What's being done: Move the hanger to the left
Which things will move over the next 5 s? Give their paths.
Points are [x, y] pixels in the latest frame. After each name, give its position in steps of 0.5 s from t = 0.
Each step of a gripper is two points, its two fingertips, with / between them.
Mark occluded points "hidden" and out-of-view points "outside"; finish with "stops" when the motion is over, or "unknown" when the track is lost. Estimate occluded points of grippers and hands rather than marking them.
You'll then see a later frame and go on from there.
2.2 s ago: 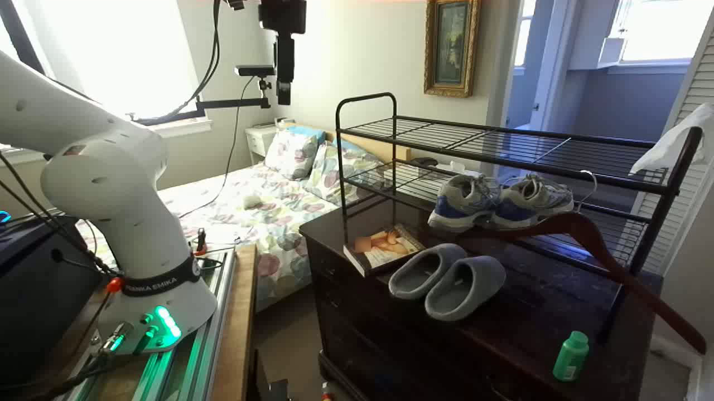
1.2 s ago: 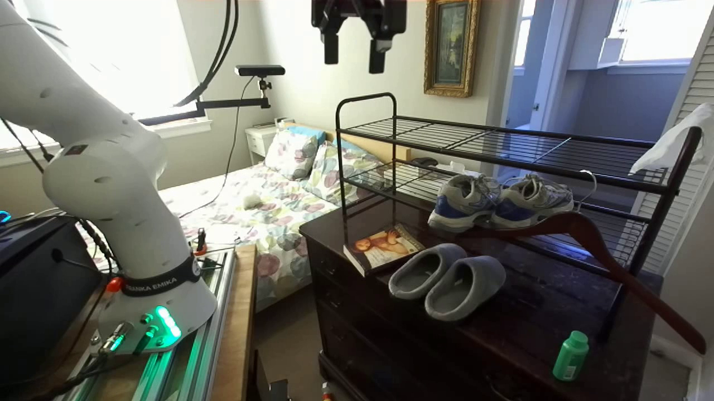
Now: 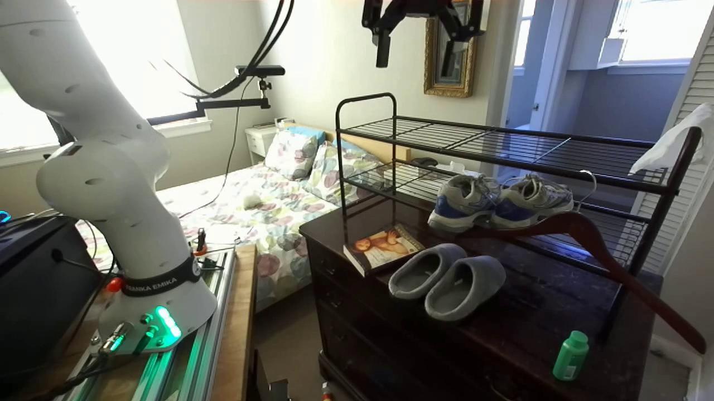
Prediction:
gripper: [446, 76]/[386, 69] [560, 75]/[475, 77] [631, 124]/[549, 124] [647, 135]/[565, 135] [626, 169]/[558, 168] [616, 177]/[557, 179] [620, 178]/[562, 180] [625, 174]/[564, 177] [619, 178]/[560, 178] [601, 182]/[569, 181] [584, 192]/[566, 191]

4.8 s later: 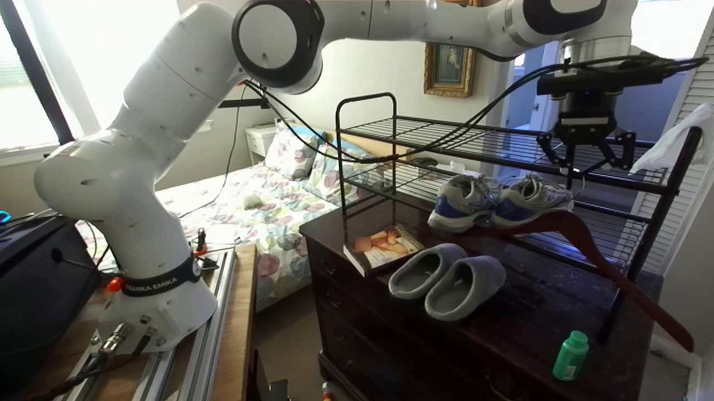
wooden hanger: [580, 250] [581, 249] [581, 248] [581, 248] [589, 249] [591, 243] [584, 225] [566, 236] [492, 228] [445, 221] [440, 222]
gripper: [583, 189]/[572, 189] [599, 189]/[560, 187] [616, 186]/[557, 183] [599, 194]/[566, 191] [589, 193]/[582, 193] [579, 189]/[573, 189] [578, 158]/[571, 158] [550, 163]/[544, 162] [498, 165]/[492, 163] [454, 171]/[450, 169] [454, 173]/[450, 171]

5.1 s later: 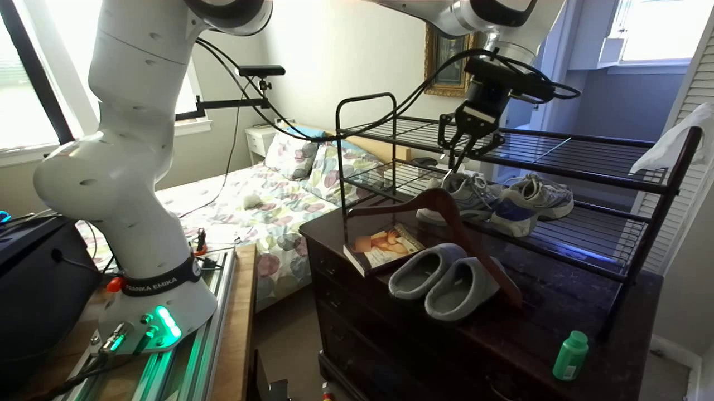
wooden hanger: [441, 222] [429, 214] [412, 215] [375, 235] [380, 217] [378, 206] [374, 207] [373, 195] [370, 180] [370, 173] [373, 170]
gripper: [453, 173]/[449, 172] [427, 166]/[423, 165] [404, 165]/[400, 164] [363, 189]/[359, 188] [369, 180]/[365, 180] [367, 168]/[364, 168] [363, 172]/[360, 172] [364, 160]/[361, 160] [354, 147]/[352, 147] [358, 127]/[355, 127] [367, 134]/[364, 134]

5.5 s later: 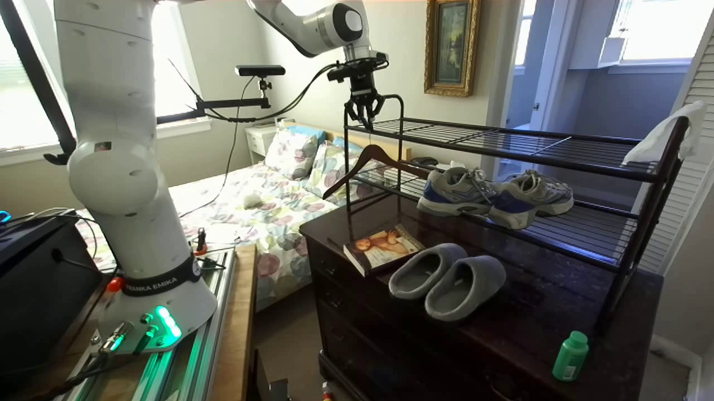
wooden hanger: [376, 166] [377, 166] [378, 166] [377, 166] [371, 169] [362, 172] [351, 172] [353, 173] [363, 170] stops
gripper: [372, 130]/[369, 131] [372, 130]/[369, 131] [370, 130]/[368, 131] [366, 132]/[363, 132] [357, 137]/[355, 137] [351, 133]/[349, 134] [336, 137]/[334, 137] [341, 137]/[339, 138] [360, 129]/[358, 129] [356, 117]/[354, 116] [367, 123]/[365, 122]

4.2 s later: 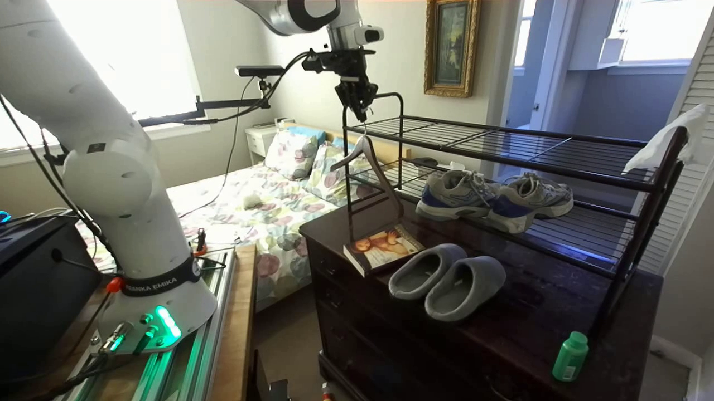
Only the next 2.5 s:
wooden hanger: [368, 165] [349, 164] [367, 168] [379, 175] [390, 182] [398, 187]
gripper: [364, 121]/[362, 120] [354, 120]/[351, 119] [375, 125]/[372, 124] [388, 127]/[386, 126] [398, 125]/[389, 120] [388, 124]/[365, 115]

